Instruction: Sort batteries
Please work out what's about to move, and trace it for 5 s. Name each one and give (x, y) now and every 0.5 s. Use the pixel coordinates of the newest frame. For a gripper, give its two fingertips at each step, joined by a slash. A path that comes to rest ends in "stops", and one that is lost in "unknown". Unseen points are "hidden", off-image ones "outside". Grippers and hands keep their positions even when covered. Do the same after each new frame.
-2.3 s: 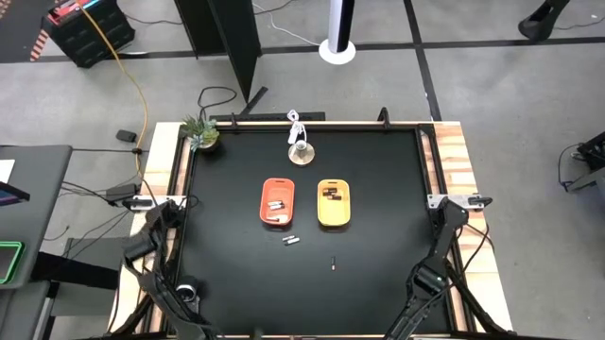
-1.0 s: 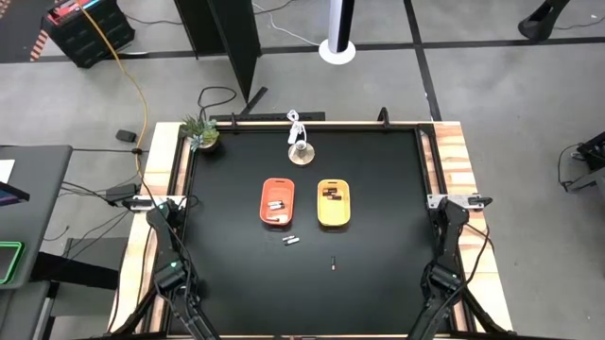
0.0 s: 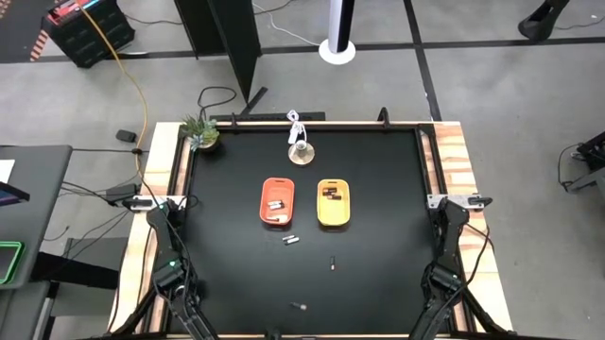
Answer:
black battery: (299, 306) (308, 273) (314, 249) (320, 226) hidden hidden hidden (320, 226) (320, 226) hidden hidden
left gripper: outside outside outside (268, 302)/(268, 306) (255, 268)/(255, 271) (242, 235)/(242, 237) (243, 216)/(243, 219) (253, 209)/(253, 215) (256, 212)/(256, 220) stops
right gripper: outside outside outside (259, 322)/(260, 326) (274, 280)/(274, 283) (288, 239)/(288, 241) (304, 227)/(304, 234) (317, 233)/(318, 248) (317, 231)/(319, 247) (317, 226)/(320, 241) (317, 221)/(322, 235)

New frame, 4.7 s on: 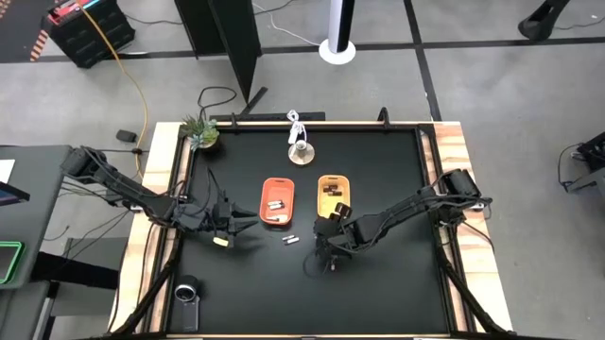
left gripper: (258, 214)/(258, 222) (258, 214)/(258, 222) (258, 214)/(258, 222) (258, 214)/(258, 222) (258, 214)/(258, 222) (258, 215)/(258, 222) (261, 218)/(261, 226) (278, 230)/(278, 239) (288, 236)/(286, 248) (291, 239)/(288, 253) (291, 241)/(288, 255)
right gripper: (317, 223)/(320, 238) (317, 220)/(322, 233) (317, 225)/(322, 234) (318, 230)/(322, 235) (319, 233)/(323, 238) (320, 225)/(324, 230) (324, 206)/(329, 212) (330, 241)/(336, 251) (329, 258)/(339, 267) (328, 261)/(337, 267) (329, 261)/(335, 265)

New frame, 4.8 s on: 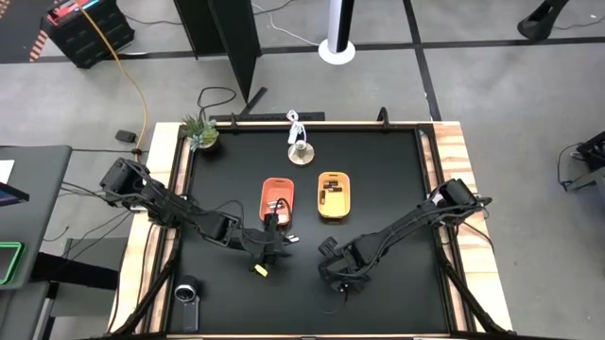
left gripper: (291, 241)/(288, 255) (291, 240)/(288, 255) (290, 240)/(287, 255) (288, 239)/(285, 253) (287, 237)/(285, 252) (287, 236)/(285, 250) (290, 237)/(288, 249) (291, 241)/(289, 251) (291, 246)/(290, 252) (292, 246)/(291, 253) (281, 236)/(282, 242)
right gripper: (330, 263)/(336, 266) (327, 258)/(333, 262) (325, 248)/(331, 252) (326, 213)/(330, 220) (320, 199)/(323, 209) (310, 217)/(311, 231) (317, 241)/(319, 260) (325, 253)/(327, 273) (334, 262)/(335, 282) (338, 280)/(332, 300) (333, 269)/(330, 287)

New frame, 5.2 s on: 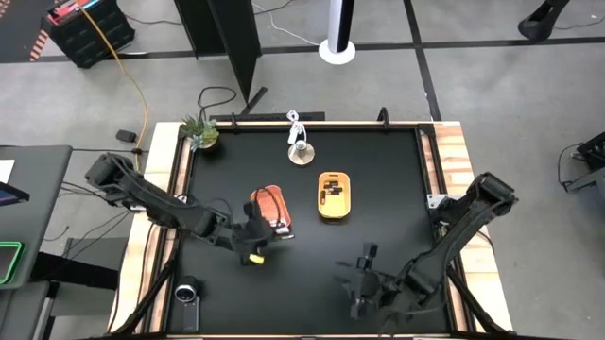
silver battery: (281, 231) hidden hidden (270, 198) stops
silver battery: (287, 237) (287, 237) (287, 237) (287, 237) hidden (287, 242) (285, 251) (272, 272) (267, 291) hidden hidden
left gripper: (274, 229)/(276, 235) (266, 202)/(268, 209) (265, 199)/(268, 210) (260, 210)/(264, 223) (256, 231)/(258, 245) (255, 232)/(257, 245) (254, 232)/(256, 245) (255, 234)/(257, 247) (254, 278)/(249, 291) (259, 282)/(254, 294) (264, 286)/(259, 297)
right gripper: (336, 263)/(334, 279) (322, 244)/(321, 258) (292, 241)/(293, 253) (287, 232)/(289, 244) (288, 234)/(290, 240) (288, 238)/(290, 243) (287, 246)/(289, 252) (264, 233)/(265, 237) (268, 238)/(268, 242) (270, 243)/(271, 247) (273, 248)/(274, 252)

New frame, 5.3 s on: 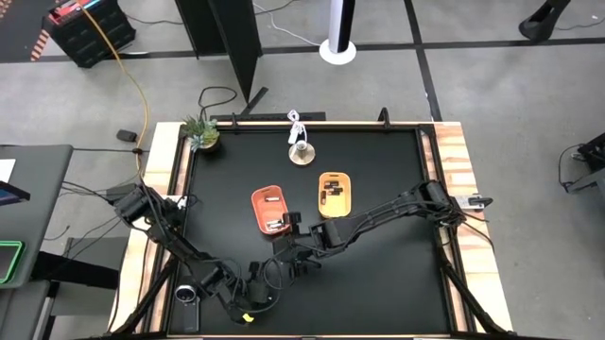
left gripper: (268, 288)/(262, 298) (266, 290)/(264, 296) (262, 274)/(260, 280) (268, 240)/(267, 246) (272, 215)/(272, 223) (271, 205)/(271, 216) (260, 212)/(260, 218) (250, 212)/(250, 214) (244, 209)/(244, 211) (241, 209)/(241, 211) (238, 209)/(238, 211)
right gripper: (275, 251)/(276, 255) (276, 243)/(277, 247) (279, 240)/(280, 243) (285, 237)/(286, 241) (311, 237)/(312, 240) (344, 233)/(345, 237) (361, 226)/(361, 229) (354, 217)/(354, 219) (363, 209)/(363, 211) (369, 207)/(369, 209) (374, 205)/(374, 207)

